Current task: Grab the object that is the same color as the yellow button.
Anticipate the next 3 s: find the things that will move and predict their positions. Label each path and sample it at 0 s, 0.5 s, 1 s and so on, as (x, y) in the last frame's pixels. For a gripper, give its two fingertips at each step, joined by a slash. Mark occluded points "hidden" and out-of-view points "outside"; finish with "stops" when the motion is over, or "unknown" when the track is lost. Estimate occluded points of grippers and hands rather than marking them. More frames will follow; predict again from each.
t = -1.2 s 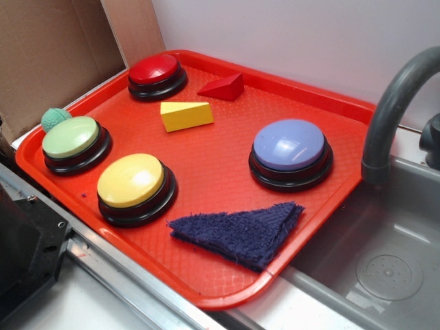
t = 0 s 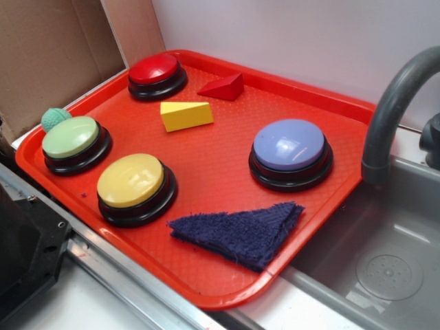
robot's right gripper: outside (144, 22)/(170, 41) (152, 69)/(170, 92) (158, 93)/(170, 117) (167, 101)/(176, 128) (174, 116)/(182, 141) (177, 118)/(182, 132)

